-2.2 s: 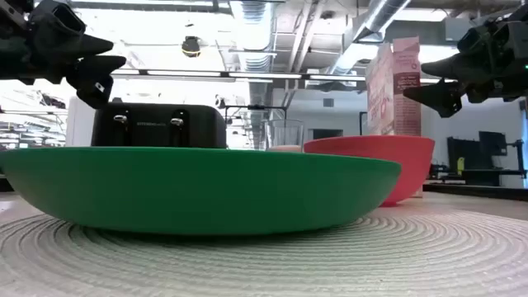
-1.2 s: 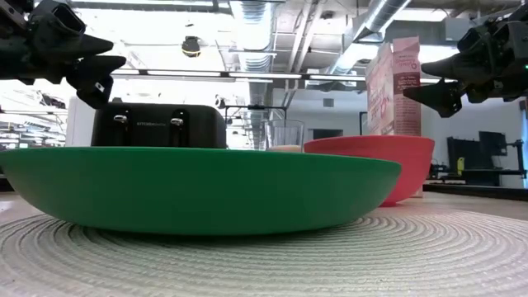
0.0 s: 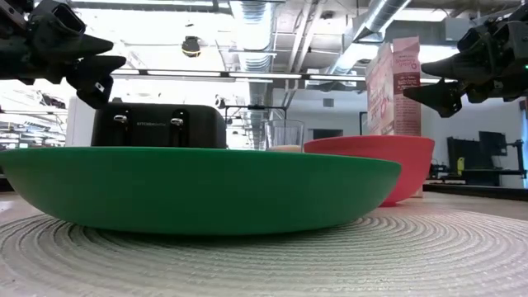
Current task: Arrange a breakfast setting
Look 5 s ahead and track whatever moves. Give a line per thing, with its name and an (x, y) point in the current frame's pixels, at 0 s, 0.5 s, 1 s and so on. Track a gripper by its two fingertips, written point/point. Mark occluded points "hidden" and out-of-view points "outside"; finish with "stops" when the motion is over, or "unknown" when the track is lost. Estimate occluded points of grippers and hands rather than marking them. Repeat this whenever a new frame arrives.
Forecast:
robot's right gripper: (422, 72)/(404, 97) (422, 71)/(404, 96) (421, 53)/(405, 92) (427, 17)/(407, 65) outside outside/(424, 8) (434, 15)/(447, 58) (423, 42)/(448, 79) (409, 63)/(439, 95) (403, 36)/(438, 67) (391, 65)/(433, 80)

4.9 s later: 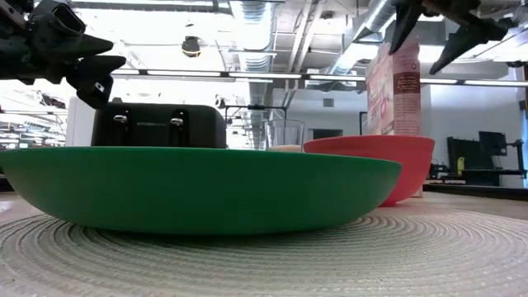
robot's right gripper: (391, 57)/(432, 76) (388, 78)/(431, 85) (397, 89)/(442, 94) (395, 117)/(439, 123) (385, 132)/(427, 135) (383, 141)/(423, 146) (383, 139)/(422, 143) (379, 140)/(416, 144) (384, 147)/(411, 150) (388, 150)/(407, 152) (387, 142)/(403, 143)

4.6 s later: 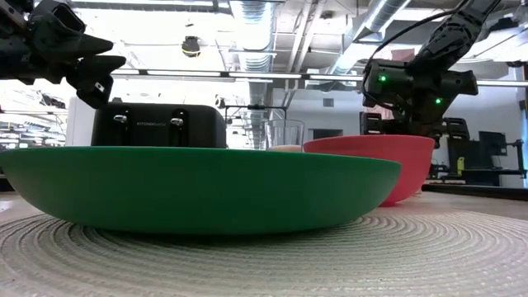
pink cereal box: (393, 124) (387, 122) (382, 116) (381, 102) (387, 81) (398, 65) (412, 63) (417, 68) (406, 63) (404, 53) (402, 45)
robot's right gripper: (388, 149)/(406, 151) (386, 139)/(402, 141) (383, 125)/(398, 128) (390, 115)/(402, 117) (406, 88)/(415, 88) (429, 66)/(431, 65) (460, 66)/(452, 64) (470, 69)/(454, 68) (454, 66)/(437, 61) (440, 57)/(423, 49) (426, 48)/(411, 37)

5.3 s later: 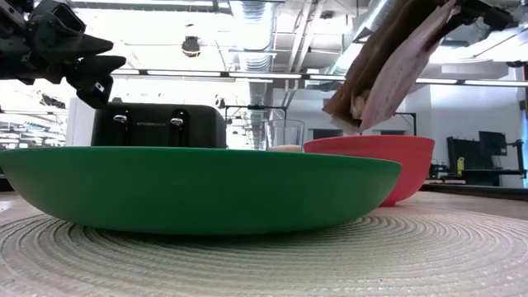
pink cereal box: (398, 45) (397, 47) (397, 47) (398, 46) (398, 47) (398, 47) (399, 47) (399, 47) (401, 41) (410, 34) (402, 24)
robot's right gripper: (423, 48)/(408, 38) (419, 44)/(404, 33) (416, 40)/(402, 28) (417, 40)/(402, 29) (416, 40)/(402, 28) (416, 39)/(401, 27) (417, 40)/(402, 28) (417, 40)/(402, 29) (424, 40)/(409, 28) (438, 44)/(423, 34) (445, 37)/(433, 28)

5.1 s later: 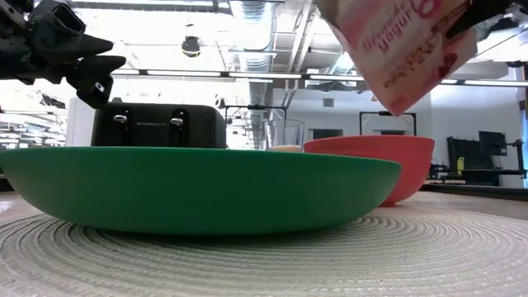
pink cereal box: (399, 22) (394, 4) (398, 1) (394, 14) (398, 43) (400, 81) (404, 104) (404, 117) stops
robot's right gripper: (444, 35)/(435, 27) (426, 15)/(430, 15) (413, 7)/(424, 9) (399, 32)/(414, 33) (399, 67)/(416, 68) (400, 97)/(416, 99) (406, 128)/(422, 130) (403, 142)/(422, 145) (396, 141)/(423, 146) (394, 132)/(428, 138) (411, 112)/(443, 122)

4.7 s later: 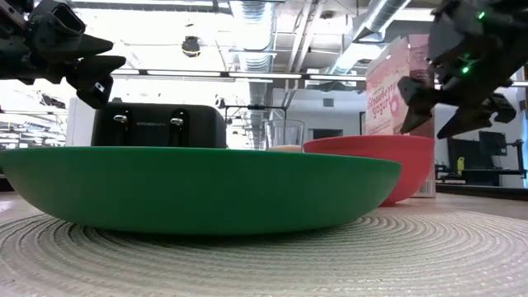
robot's right gripper: (402, 126)/(436, 132) (418, 88)/(444, 104) outside/(497, 65) outside outside outside outside outside outside outside outside

